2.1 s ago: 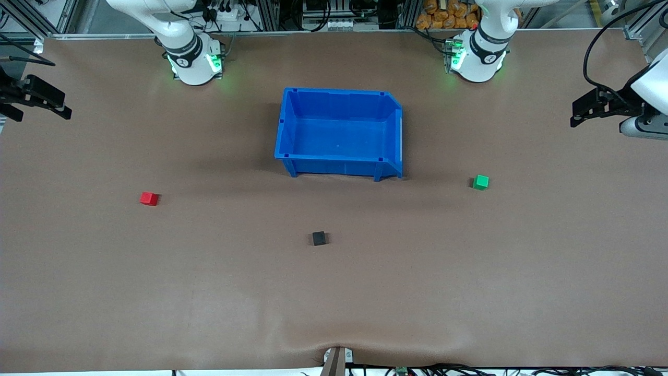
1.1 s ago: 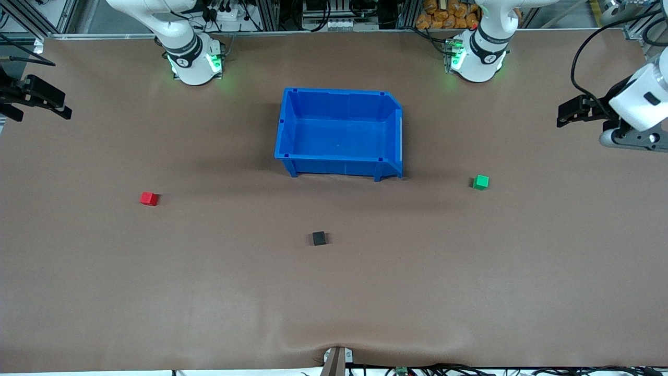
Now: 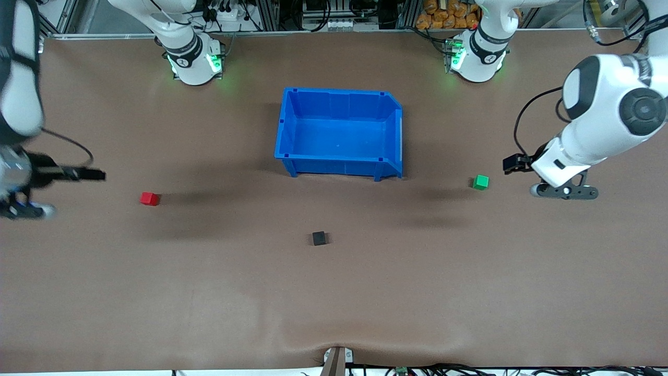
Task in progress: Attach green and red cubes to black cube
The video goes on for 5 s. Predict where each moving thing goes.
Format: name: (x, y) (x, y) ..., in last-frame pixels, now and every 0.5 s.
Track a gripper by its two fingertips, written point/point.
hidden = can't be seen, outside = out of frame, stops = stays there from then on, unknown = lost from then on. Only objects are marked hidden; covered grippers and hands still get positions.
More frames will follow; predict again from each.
red cube: (149, 198) (149, 198) (149, 198) (149, 198) (166, 203) (219, 219) (271, 237) (290, 240) (299, 241) (307, 239) (308, 239)
green cube: (480, 182) (480, 182) hidden hidden hidden hidden (469, 196) (437, 211) (394, 225) (383, 230) (370, 237)
robot's left gripper: (508, 175)/(543, 176) (476, 187)/(505, 189) (469, 187)/(497, 191) (465, 185)/(492, 190) (469, 186)/(489, 190) (473, 188)/(484, 189) (470, 204)/(482, 200) (443, 217)/(450, 208) (398, 232)/(400, 221) (388, 238)/(389, 227) (376, 243)/(376, 232)
robot's right gripper: (72, 177)/(105, 179) (117, 204)/(144, 206) (129, 204)/(153, 206) (140, 200)/(154, 202) (147, 203)/(157, 205) (218, 216)/(224, 227) (271, 234)/(272, 246) (289, 236)/(289, 248) (298, 237)/(297, 249) (308, 233)/(307, 248) (284, 244)/(283, 273)

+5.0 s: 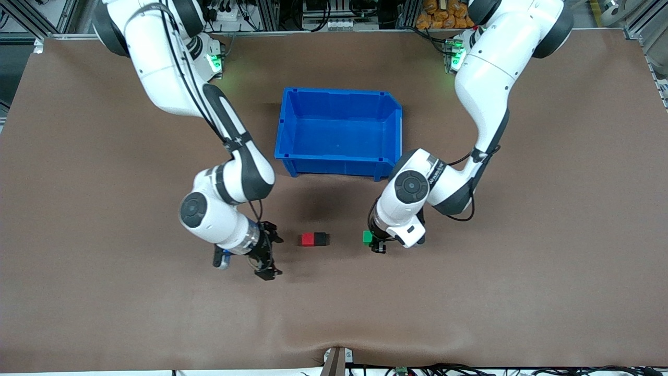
green cube: (368, 237) (348, 236) (345, 235) (338, 236) (334, 237) stops
robot's left gripper: (374, 244)/(374, 232) (354, 243)/(353, 231) (351, 241)/(349, 229) (342, 241)/(341, 230) (339, 243)/(338, 232) (336, 245)/(335, 234) (337, 255)/(337, 231) (347, 244)/(352, 216) (399, 244)/(412, 214) (449, 237)/(465, 208) (486, 236)/(508, 210)
robot's right gripper: (280, 244)/(279, 273) (214, 240)/(215, 273) (130, 195)/(151, 219) (52, 158)/(84, 162) (24, 116)/(68, 116) (26, 120)/(68, 120) (5, 118)/(51, 118) (6, 120)/(52, 120) (7, 120)/(53, 120) stops

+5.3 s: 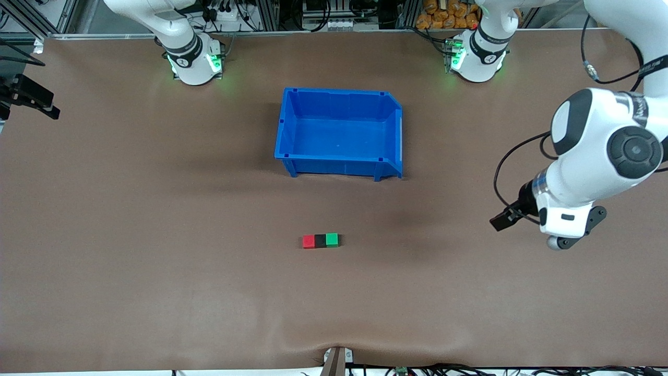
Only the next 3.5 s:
robot's left gripper: (497, 224)/(524, 203) (515, 194)/(549, 183) (533, 173)/(572, 169) (552, 139)/(595, 142) (559, 128)/(602, 133) (570, 129)/(619, 133) (566, 128)/(612, 133) (566, 128)/(611, 133)

